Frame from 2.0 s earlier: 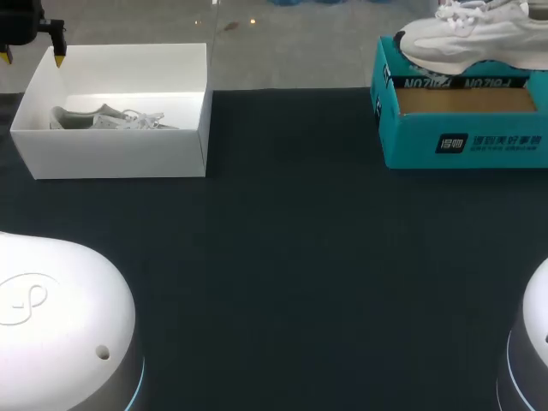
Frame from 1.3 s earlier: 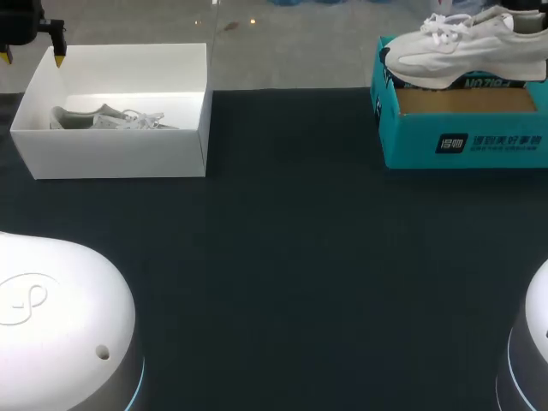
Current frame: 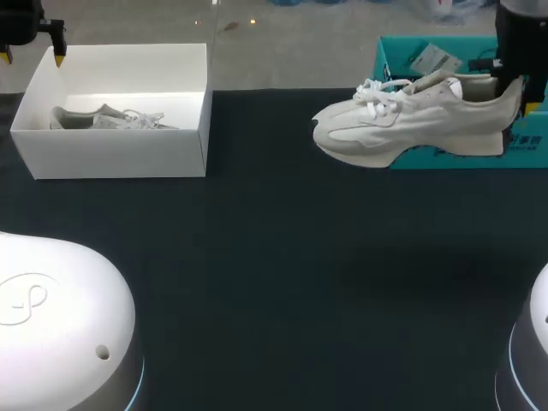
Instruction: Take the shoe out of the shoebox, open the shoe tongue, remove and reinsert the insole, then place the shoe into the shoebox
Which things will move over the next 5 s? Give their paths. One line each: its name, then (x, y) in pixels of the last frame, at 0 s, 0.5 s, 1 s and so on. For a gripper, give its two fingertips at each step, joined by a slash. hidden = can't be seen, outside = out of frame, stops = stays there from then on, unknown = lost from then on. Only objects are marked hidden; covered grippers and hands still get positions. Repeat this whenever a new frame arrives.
white sneaker: (417, 120) (396, 150) (387, 150) (373, 170) (349, 219) (326, 265) (319, 282) stops
dark insole: hidden hidden hidden hidden hidden (329, 269) (323, 285) stops
robot's right gripper: (509, 114)/(521, 113) (491, 144)/(502, 143) (485, 143)/(496, 142) (467, 168)/(478, 168) (437, 226)/(446, 227) (409, 260)/(418, 260) (398, 285)/(406, 286) (375, 274)/(407, 276) (366, 251)/(418, 245) (398, 249)/(440, 229) (411, 233)/(434, 211)

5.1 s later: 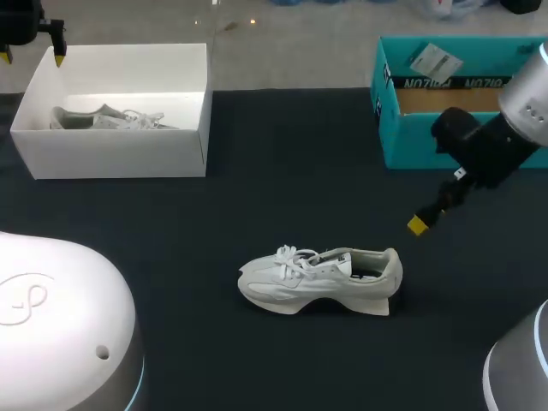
robot's right gripper: (414, 231)/(438, 209) (414, 236)/(439, 212) (412, 221)/(424, 196) (419, 226)/(424, 192) (417, 252)/(421, 210) (419, 272)/(419, 232) (407, 291)/(404, 251) (393, 301)/(389, 263) (378, 308)/(375, 269) (370, 306)/(367, 271) (370, 306)/(366, 271)

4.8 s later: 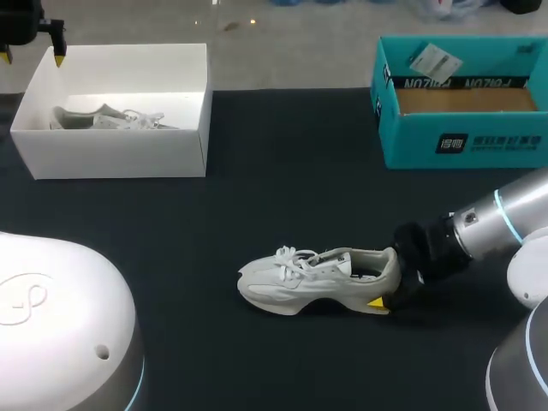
robot's left gripper: (56, 64)/(12, 62) (56, 64)/(12, 62) (56, 64)/(12, 62) (51, 66)/(5, 71) (59, 75)/(22, 95) (60, 82)/(28, 106) (75, 96)/(66, 129) (61, 101)/(77, 132) (82, 102)/(119, 128) (131, 124)/(176, 142) (168, 146)/(209, 171)

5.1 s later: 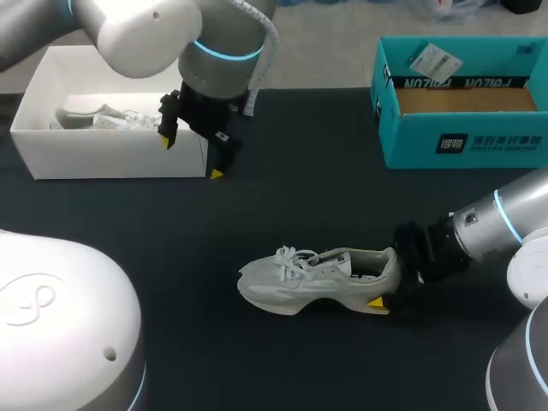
robot's left gripper: (171, 148)/(211, 173) (174, 147)/(214, 173) (185, 156)/(228, 179) (221, 196)/(268, 210) (268, 219)/(313, 235) (309, 233)/(355, 248) (317, 247)/(362, 262) (306, 252)/(351, 266) (297, 253)/(336, 263) (323, 252)/(328, 253) (301, 250)/(303, 250)

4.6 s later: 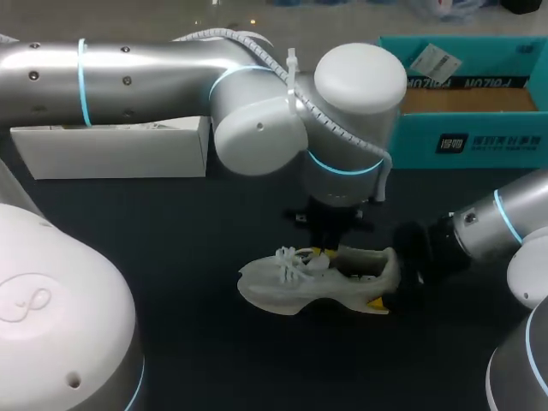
robot's left gripper: (322, 252)/(324, 252) (295, 251)/(297, 251) (265, 266)/(267, 266) (255, 277)/(257, 277) (254, 262)/(282, 264) (265, 238)/(309, 256) (280, 209)/(313, 243) (312, 211)/(336, 247) (329, 232)/(334, 241) (341, 236)/(341, 237) (354, 260)/(354, 261)

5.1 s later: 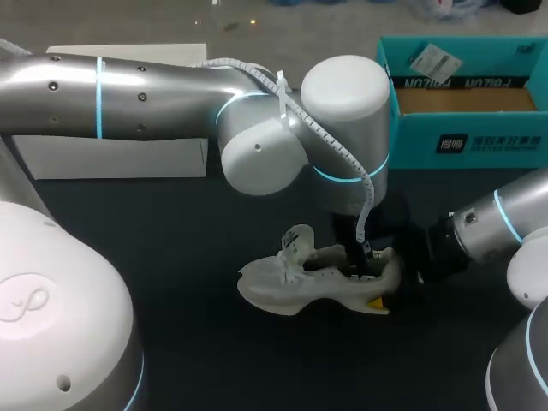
dark insole: (323, 285) (323, 285) (323, 285) (323, 285) (323, 285) (323, 285) (323, 285) (323, 285) hidden hidden (330, 275)
robot's left gripper: (355, 264)/(355, 264) (355, 271)/(355, 271) (340, 283)/(340, 284) (342, 288)/(342, 289) (342, 287)/(341, 297) (341, 286)/(341, 293) (339, 283)/(339, 294) (338, 287)/(338, 289) (337, 287)/(337, 289) (336, 274)/(337, 276) (334, 264)/(334, 266)

